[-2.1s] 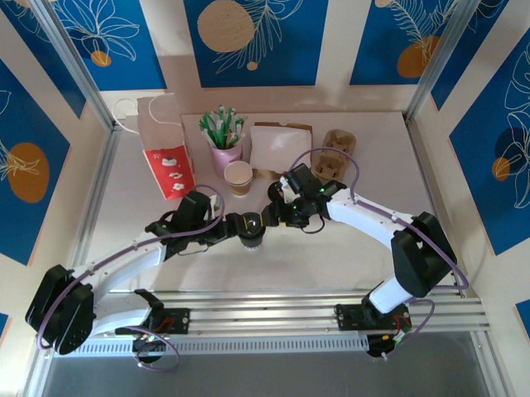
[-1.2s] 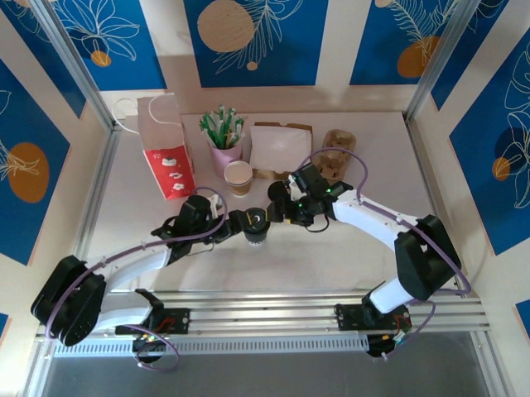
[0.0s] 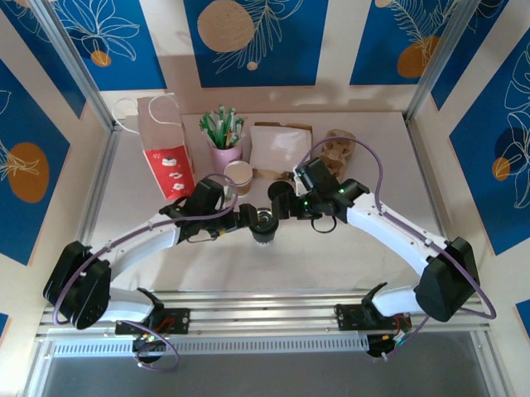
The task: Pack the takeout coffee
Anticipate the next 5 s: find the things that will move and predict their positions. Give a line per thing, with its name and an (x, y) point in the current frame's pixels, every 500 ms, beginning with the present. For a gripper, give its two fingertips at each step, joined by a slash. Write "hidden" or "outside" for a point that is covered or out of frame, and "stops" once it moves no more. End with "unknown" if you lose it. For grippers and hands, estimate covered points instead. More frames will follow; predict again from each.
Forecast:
black lidded coffee cup: (263, 227) (263, 227) (263, 227) (263, 227) (268, 223) (301, 206) (356, 192) (378, 195) stops
robot's left gripper: (233, 227)/(256, 219) (210, 193)/(234, 185) (163, 195)/(195, 195) (149, 209)/(182, 209) (150, 212)/(184, 213) (152, 211)/(185, 212) stops
robot's right gripper: (275, 212)/(295, 211) (260, 222)/(282, 212) (253, 229)/(275, 212) (251, 228)/(271, 212) (257, 225)/(276, 212) (297, 199)/(319, 193) (355, 182)/(378, 187) (372, 183)/(393, 191) (371, 183)/(395, 192) (364, 166)/(390, 175) (329, 169)/(348, 176)

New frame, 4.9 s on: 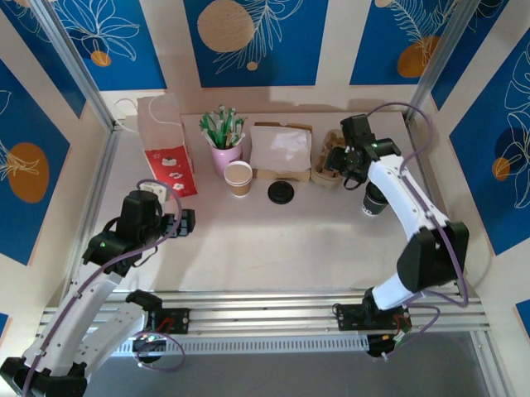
robot's right gripper: (333, 165)/(353, 172) (331, 170)/(347, 179) (330, 175)/(343, 183) (332, 172)/(342, 178) (334, 174)/(340, 178) (336, 171)/(340, 173) (337, 165)/(338, 166) (335, 165)/(345, 171) (335, 172)/(344, 178) (338, 174)/(342, 176) (339, 173)/(340, 174)

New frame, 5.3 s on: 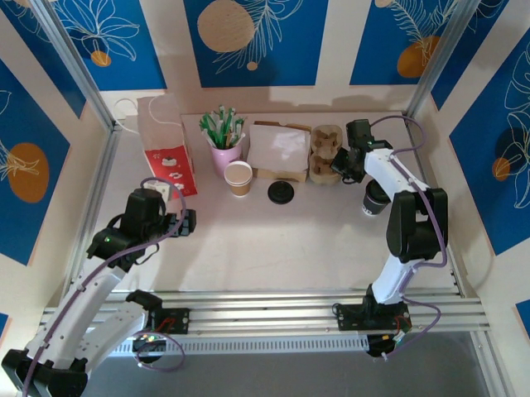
brown pulp cup carrier: (326, 151) (327, 148) (329, 145) (331, 151) (333, 178) (342, 229) (354, 235) stops
brown pulp cup carrier: (325, 156) (326, 156) (330, 157) (334, 161) stops
black plastic lid: (281, 192) (281, 192) (281, 192) (281, 192) (277, 192) (264, 194) stops
robot's left gripper: (156, 213)/(189, 214) (156, 213)/(189, 214) (156, 213)/(189, 214) (156, 213)/(189, 214) (156, 213)/(189, 214) (156, 213)/(189, 214) (150, 207)/(184, 207) (108, 146)/(144, 133) (101, 132)/(130, 116) (111, 131)/(130, 118) (123, 127)/(123, 126)
robot's right gripper: (340, 171)/(340, 171) (340, 164)/(340, 164) (339, 152)/(340, 152) (335, 144)/(336, 144) (326, 142)/(326, 142) (322, 193)/(323, 193) (328, 218)/(349, 225) (328, 221)/(352, 231) (330, 221)/(356, 229) (315, 223)/(340, 225) (291, 222)/(316, 218)

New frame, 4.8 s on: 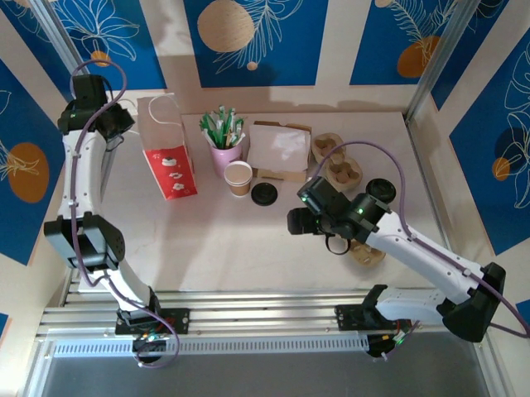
red and white paper bag: (166, 147) (167, 150) (161, 188) (168, 199) (172, 207) (174, 210) (176, 213) (177, 215) (177, 217) (180, 216) (222, 209)
robot's left gripper: (119, 126)/(123, 123) (128, 135)/(128, 135) (142, 161)/(142, 160) (148, 181)/(148, 181) (149, 187)/(149, 187) (151, 192)/(151, 192) (155, 201)/(155, 201) (154, 203)/(154, 203) (154, 206)/(154, 206) (156, 208)/(156, 208) (168, 203)/(169, 202)
robot's right gripper: (295, 221)/(321, 219) (271, 202)/(297, 196) (197, 175)/(223, 159) (175, 176)/(196, 154) (166, 183)/(185, 161) (174, 172)/(177, 169) (187, 170)/(197, 161) (162, 194)/(173, 175) (159, 181)/(164, 172) (175, 167)/(176, 167) (223, 159)/(223, 158)

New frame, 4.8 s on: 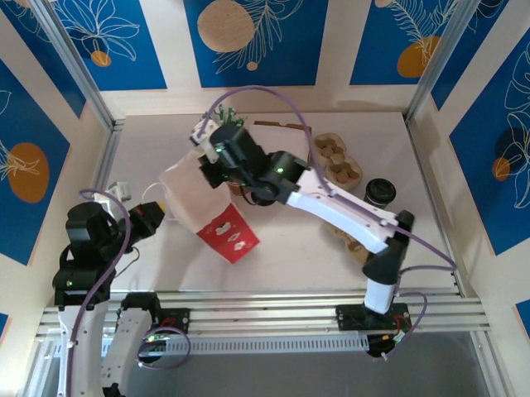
red and white paper bag: (207, 205) (244, 214) (251, 216) (246, 216) (242, 216) (240, 217) (244, 216) stops
robot's left gripper: (163, 204)/(163, 204) (171, 203)/(173, 201) (172, 204)/(179, 199) (171, 176)/(178, 171) (196, 181)/(204, 181) (194, 187)/(200, 187) (193, 189)/(194, 189) (194, 204)/(194, 204) (196, 208)/(196, 208) (197, 213)/(197, 213) (198, 214)/(198, 214)
robot's right gripper: (204, 157)/(204, 156) (246, 181)/(247, 181) (263, 188)/(263, 188) (251, 191)/(251, 191) (246, 190)/(247, 190) (246, 193)/(246, 192) (256, 195)/(256, 194) (282, 195)/(282, 194) (283, 197)/(284, 197) (283, 201)/(283, 201) (283, 202)/(285, 203)

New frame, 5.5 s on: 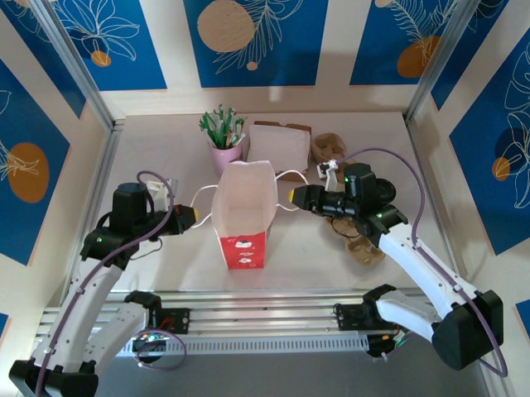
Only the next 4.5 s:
robot's right gripper: (289, 196)/(296, 199) (285, 191)/(296, 194) (288, 183)/(299, 186) (296, 184)/(296, 184) (280, 203)/(280, 203) (279, 200)/(282, 201) (286, 183)/(298, 184) (289, 182)/(303, 184) (283, 182)/(297, 185) (302, 161)/(316, 167)

